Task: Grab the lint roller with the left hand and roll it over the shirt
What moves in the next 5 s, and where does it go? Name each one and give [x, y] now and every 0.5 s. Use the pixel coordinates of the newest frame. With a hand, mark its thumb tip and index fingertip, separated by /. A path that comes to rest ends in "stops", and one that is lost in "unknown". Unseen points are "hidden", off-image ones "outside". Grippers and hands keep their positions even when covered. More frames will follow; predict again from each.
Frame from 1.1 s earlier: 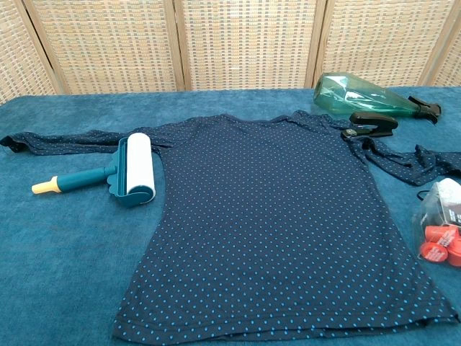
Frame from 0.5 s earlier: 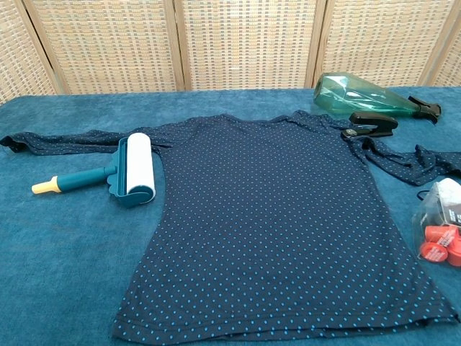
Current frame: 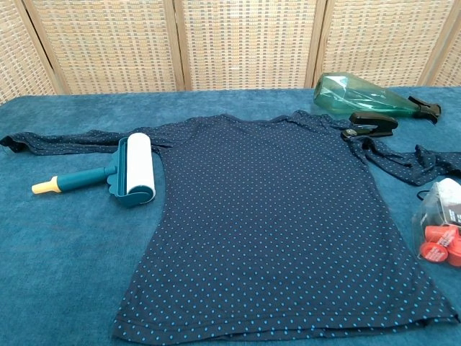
teal lint roller: [115, 173] [115, 173] [115, 173] [115, 173] [115, 173] [116, 173] [121, 164] [136, 153] [154, 160] [156, 165] [177, 173]
left robot hand: outside outside [8, 117]/[15, 92] [47, 157]/[50, 142] [73, 174]/[75, 160] [78, 187]/[82, 171] [83, 178]/[85, 161] [98, 161]/[101, 145] [115, 162]/[123, 146] [117, 161]/[125, 146] [138, 171]/[144, 156]

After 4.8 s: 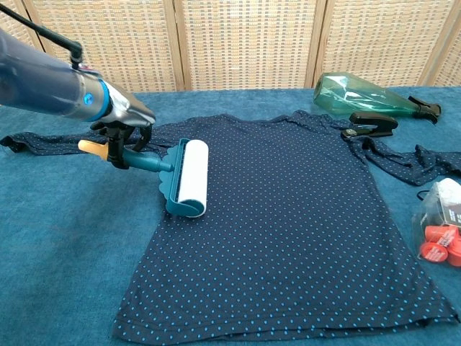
teal lint roller: [166, 171] [193, 177] [227, 178] [241, 180] [171, 180] [143, 177] [187, 179] [230, 183] [210, 184] [160, 177] [127, 174]
left robot hand: [128, 167]/[135, 152] [153, 177]/[158, 161] [186, 179]/[191, 163] [200, 182]/[205, 164] [133, 183]/[140, 167] [104, 177]/[113, 161] [148, 181]/[155, 164] [188, 188]/[194, 169] [169, 188]/[176, 170] [121, 180]/[128, 162] [82, 170]/[104, 143]

